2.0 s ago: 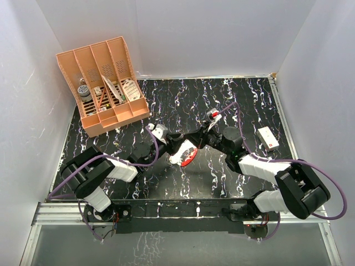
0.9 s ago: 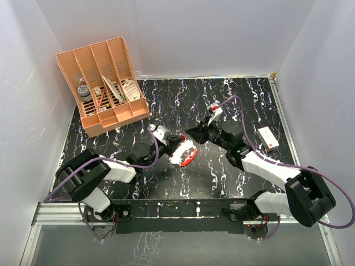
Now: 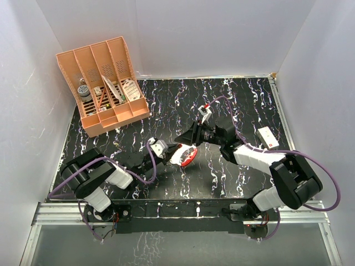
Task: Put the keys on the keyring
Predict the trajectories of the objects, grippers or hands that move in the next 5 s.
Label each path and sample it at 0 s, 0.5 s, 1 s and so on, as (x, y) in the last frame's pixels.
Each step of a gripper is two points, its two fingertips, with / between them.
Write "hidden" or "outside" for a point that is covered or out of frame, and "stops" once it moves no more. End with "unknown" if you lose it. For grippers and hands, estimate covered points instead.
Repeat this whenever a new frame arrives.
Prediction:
key with red tag: (179, 146) (179, 145) (179, 145) (179, 144) (179, 144) (179, 144) (179, 145) (181, 143) (183, 141) (192, 141) (200, 150)
robot's left gripper: (180, 145)/(181, 146) (180, 144)/(181, 145) (180, 143)/(180, 144) (180, 143)/(180, 144) (179, 142)/(180, 143) (179, 143)/(180, 144) (179, 143)/(180, 144) (180, 137)/(184, 142) (181, 137)/(184, 142) (178, 140)/(181, 144) (180, 139)/(183, 142)
robot's right gripper: (175, 139)/(178, 138) (176, 140)/(179, 140) (175, 140)/(178, 140) (175, 139)/(177, 139) (176, 140)/(178, 139) (177, 141)/(178, 141) (178, 141)/(178, 141) (178, 137)/(178, 137) (181, 136)/(181, 136) (191, 133)/(191, 133) (201, 144)/(201, 144)

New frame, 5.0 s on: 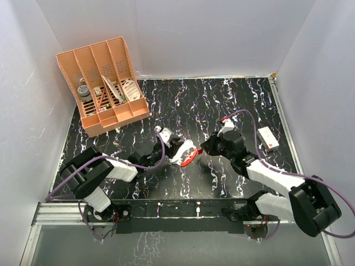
key with red tag: (200, 151) (202, 154) (198, 151) (195, 147) (194, 144) stops
robot's left gripper: (181, 139)/(184, 142) (183, 142)/(186, 144) (182, 142)/(185, 144) (180, 146)/(183, 149) stops
robot's right gripper: (201, 145)/(201, 145) (199, 146)/(199, 146) (195, 141)/(195, 141) (192, 140)/(192, 140) (191, 136)/(191, 136) stops

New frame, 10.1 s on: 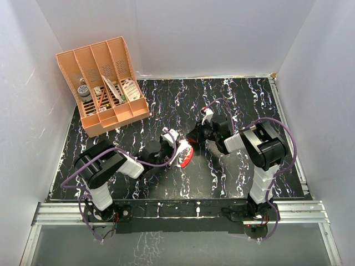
metal keyring plate with red handle: (181, 154) (181, 154) (180, 155) (180, 155) (179, 156) (179, 156) (182, 146) (186, 138) (184, 135) (184, 130) (182, 136)
key with red tag: (192, 141) (192, 141) (193, 141) (194, 141) (191, 141) (186, 139) (186, 134) (189, 132) (188, 129) (187, 128) (182, 128)
robot's left gripper: (177, 140)/(181, 143) (182, 140)/(185, 144) (183, 138)/(187, 142) (185, 138)/(186, 139) (183, 140)/(184, 140) (180, 138)/(181, 138) (180, 129)/(181, 130) (184, 122)/(185, 123) (185, 121)/(186, 122) (178, 119)/(179, 120) (178, 121)/(179, 121)
robot's right gripper: (187, 135)/(187, 135) (185, 135)/(185, 135) (185, 135)/(185, 135) (185, 135)/(185, 135) (184, 135)/(184, 135) (182, 133)/(182, 133) (185, 127)/(185, 127) (188, 124)/(188, 124) (187, 125)/(188, 124) (188, 124)/(190, 122) (184, 126)/(186, 123)

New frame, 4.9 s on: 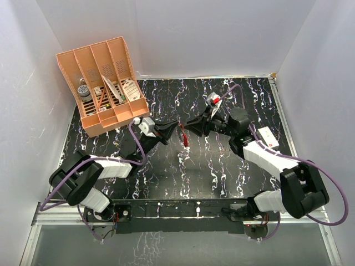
metal keyring plate with red handle: (183, 135) (181, 139) (180, 137) (181, 137) (182, 137) (183, 137) (184, 137) (184, 139) (184, 139) (188, 141) (187, 141)
key with red tag: (182, 127) (184, 129) (183, 129) (184, 130) (185, 130) (185, 130) (186, 130) (187, 132) stops
robot's left gripper: (178, 121)/(179, 121) (180, 122)/(180, 122) (181, 121)/(181, 122) (182, 122)/(182, 123) (182, 122)/(182, 123) (183, 119)/(184, 120) (185, 120)/(186, 121) (186, 121)/(187, 123) (187, 124)/(188, 126) stops

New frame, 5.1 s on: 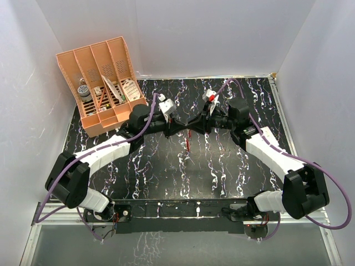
metal keyring plate with red handle: (187, 141) (184, 140) (181, 134) (184, 132) (185, 132) (185, 134) (184, 134) (184, 134) (182, 132) (178, 130) (181, 130)
key with red tag: (189, 134) (186, 133) (185, 126) (186, 124) (186, 124) (187, 125) (186, 125) (187, 126) (187, 124) (186, 123) (187, 121)
robot's left gripper: (186, 126)/(187, 127) (183, 126)/(184, 127) (182, 119)/(182, 120) (182, 117)/(183, 118) (183, 118)/(183, 118) (184, 119)/(184, 120) (184, 119)/(184, 120) (184, 118)/(185, 119) (185, 116)/(185, 116) (186, 115)/(187, 115) (185, 112)/(186, 112)
robot's right gripper: (186, 126)/(187, 123) (187, 117)/(190, 113) (188, 116)/(191, 112) (188, 115)/(191, 112) (187, 116)/(189, 114) (187, 116)/(187, 116) (187, 118)/(187, 117) (187, 119)/(187, 119) (187, 119)/(187, 119) (186, 122)/(187, 120) (188, 117)/(190, 114)

